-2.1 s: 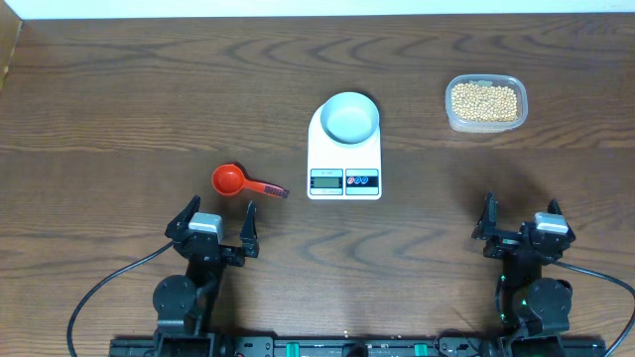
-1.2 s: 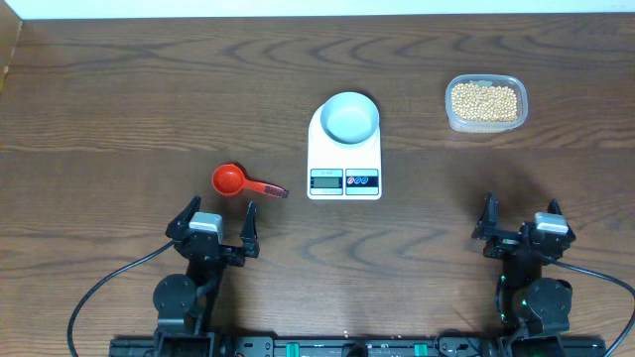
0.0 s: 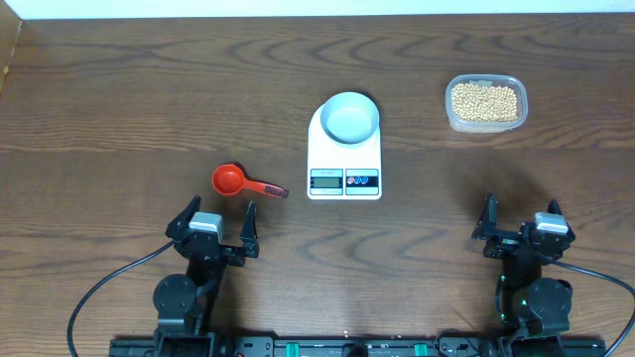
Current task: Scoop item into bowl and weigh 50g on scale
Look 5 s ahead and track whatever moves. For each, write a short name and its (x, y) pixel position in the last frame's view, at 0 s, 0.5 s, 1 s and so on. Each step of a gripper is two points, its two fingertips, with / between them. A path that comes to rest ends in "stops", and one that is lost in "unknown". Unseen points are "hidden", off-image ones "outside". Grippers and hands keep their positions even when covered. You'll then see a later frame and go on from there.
robot's left gripper: (201, 198)/(251, 205) (200, 198)/(250, 205) (197, 198)/(248, 203) (196, 196)/(247, 201) (194, 195)/(246, 200) (170, 199)/(224, 195) (167, 176)/(217, 159) (195, 173)/(241, 158) (194, 180)/(232, 153) (199, 203)/(222, 167) (209, 202)/(224, 171)

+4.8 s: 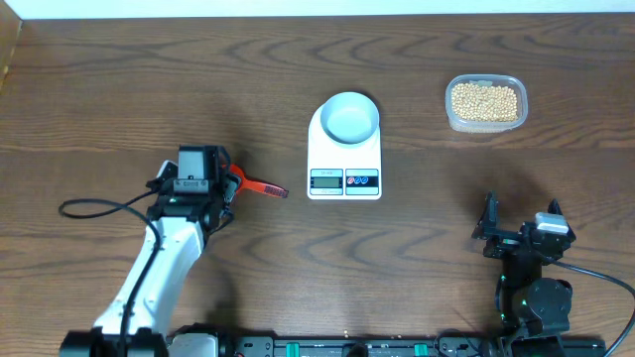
red measuring scoop: (243, 182) (243, 182) (243, 182) (243, 182) (243, 182) (242, 181) (236, 165) (221, 152) (216, 147) (212, 138) (210, 133)
robot's left gripper: (206, 209)/(222, 177) (213, 207)/(226, 181) (217, 205)/(224, 186) (215, 201)/(222, 184) (218, 199)/(222, 189) (219, 193)/(220, 192) (212, 174)/(212, 173) (191, 157)/(191, 156) (188, 153)/(189, 152) (185, 143)/(185, 141) (183, 138)/(184, 137)

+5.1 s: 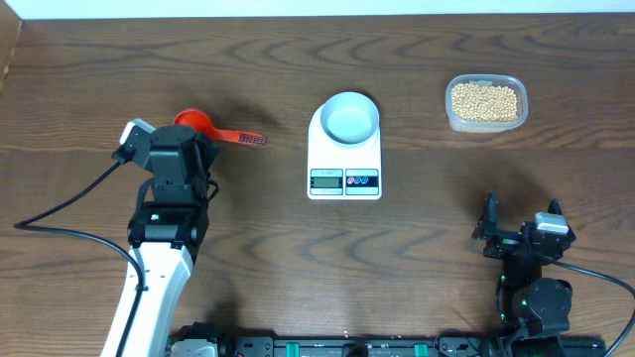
red measuring scoop: (209, 132) (205, 125) (203, 123) (203, 122) (203, 121) (204, 121) (207, 123) (206, 125) (201, 131) (207, 135) (225, 142)
robot's left gripper: (183, 138)/(184, 137) (178, 131)/(179, 130) (175, 130)/(176, 128) (175, 132)/(176, 131) (173, 128)/(174, 126) (177, 126)/(178, 125) (187, 132)/(188, 130) (179, 135)/(180, 133) (173, 137)/(174, 136) (185, 143)/(186, 142) (204, 138)/(205, 137)

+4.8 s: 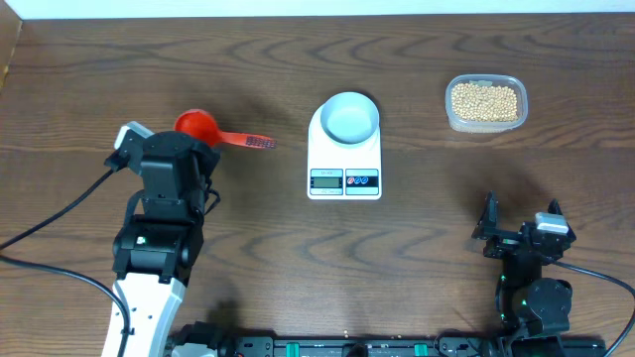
red measuring scoop: (214, 134) (241, 155) (266, 173) (277, 169) (277, 156) (274, 149) (270, 143) (276, 142) (289, 142) (303, 140) (317, 137)
robot's left gripper: (188, 141)/(189, 140) (213, 156)/(214, 154) (235, 182)/(236, 180) (251, 177)/(252, 175) (246, 154)/(247, 153) (240, 146)/(241, 145) (240, 146)/(241, 144) (247, 146)/(248, 145) (260, 149)/(261, 148) (280, 137)/(281, 136) (293, 138)/(294, 136)
robot's right gripper: (492, 194)/(550, 202) (492, 194)/(550, 202) (492, 194)/(550, 202) (492, 194)/(550, 202) (492, 194)/(550, 202) (494, 192)/(553, 200) (484, 186)/(544, 185) (456, 166)/(509, 159) (411, 183)/(447, 157) (391, 168)/(407, 148) (358, 167)/(365, 152)

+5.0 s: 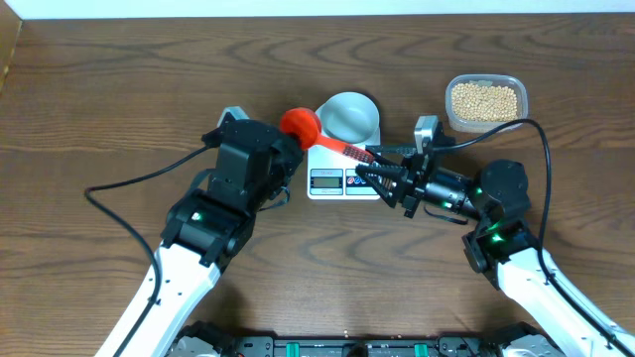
red measuring scoop: (317, 137) (333, 136) (336, 134) (339, 134) (339, 134) (343, 133) (350, 128) (358, 123) (381, 112) (414, 92) (431, 69)
robot's left gripper: (293, 138)/(294, 136) (310, 136)/(311, 135) (314, 131)/(315, 130) (316, 131)/(317, 130) (316, 132)/(317, 131) (316, 132)/(317, 131) (316, 133)/(317, 132) (312, 137)/(321, 128) (303, 135)/(326, 124) (291, 152)/(323, 143) (292, 159)/(323, 153)
robot's right gripper: (358, 167)/(365, 152) (354, 158)/(361, 145) (356, 150)/(363, 141) (356, 148)/(362, 140) (356, 147)/(362, 140) (358, 145)/(360, 142) (358, 144)/(358, 144) (366, 140)/(366, 140) (399, 119)/(399, 119) (427, 105)/(427, 105) (442, 81)/(442, 81)

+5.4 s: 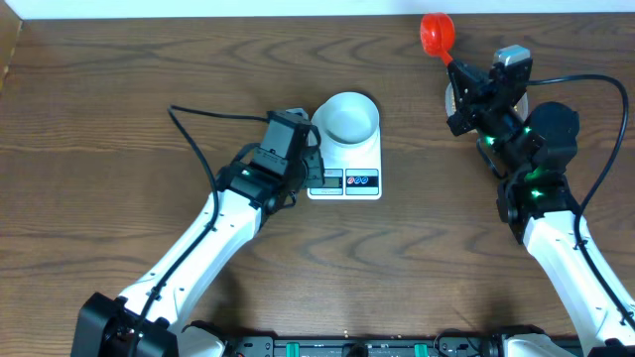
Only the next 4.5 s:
red measuring scoop: (443, 50) (445, 50) (446, 50) (446, 50) (446, 50) (446, 50) (446, 50) (446, 50) (448, 49) (457, 47)
robot's left gripper: (310, 161)/(311, 160) (339, 175)/(340, 175) (344, 175)/(346, 175) (351, 173)/(353, 173) (355, 176)/(356, 177) (354, 176)/(355, 177) (353, 178)/(354, 178) (353, 177)/(354, 177) (353, 177)/(354, 178) (343, 181)/(344, 182)
robot's right gripper: (452, 65)/(452, 65) (453, 64)/(453, 64) (453, 65)/(453, 65) (453, 65)/(453, 65) (453, 65)/(453, 65) (453, 65)/(453, 65) (453, 65)/(453, 65) (453, 65)/(453, 65) (453, 65)/(453, 65) (468, 57)/(468, 57)

